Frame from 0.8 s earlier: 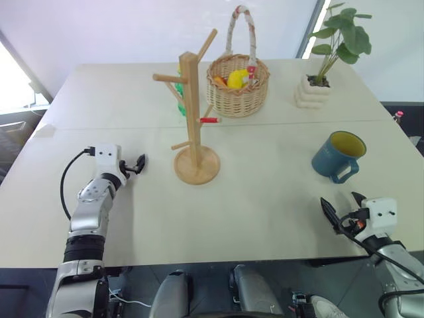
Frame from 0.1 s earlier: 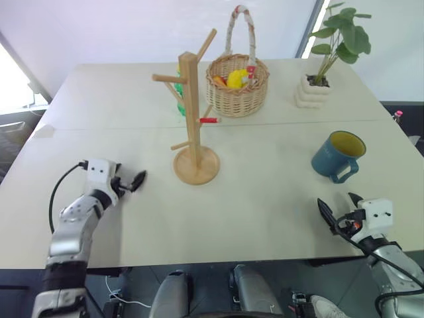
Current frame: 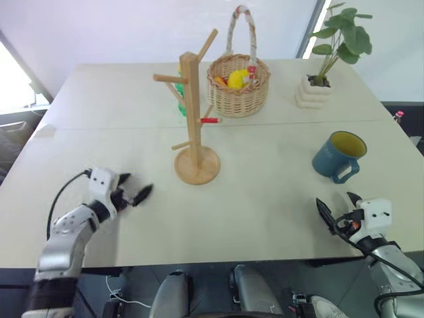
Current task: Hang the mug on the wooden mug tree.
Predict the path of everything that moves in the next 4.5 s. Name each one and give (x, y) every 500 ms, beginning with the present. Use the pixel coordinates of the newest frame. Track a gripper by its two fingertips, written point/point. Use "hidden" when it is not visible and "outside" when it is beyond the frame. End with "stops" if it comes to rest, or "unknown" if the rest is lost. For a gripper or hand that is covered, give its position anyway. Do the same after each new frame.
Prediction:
blue mug with yellow interior: (339, 156) (339, 156) (339, 155) (339, 152) (298, 160) (258, 168) (219, 147) (210, 142) (205, 146) (208, 146)
left gripper: (131, 174)/(153, 184) (199, 190)/(211, 219) (214, 188)/(225, 219) (225, 185)/(237, 219) (207, 179)/(221, 208) (190, 172)/(206, 197) (163, 166)/(182, 186) (157, 158)/(176, 179) (156, 155)/(176, 176) (138, 160)/(160, 171)
right gripper: (316, 198)/(347, 192) (332, 179)/(369, 180) (337, 174)/(362, 175) (340, 170)/(353, 172) (307, 162)/(316, 160) (274, 153)/(278, 149) (236, 123)/(239, 118) (222, 118)/(224, 113) (216, 131)/(229, 94) (261, 139)/(286, 118)

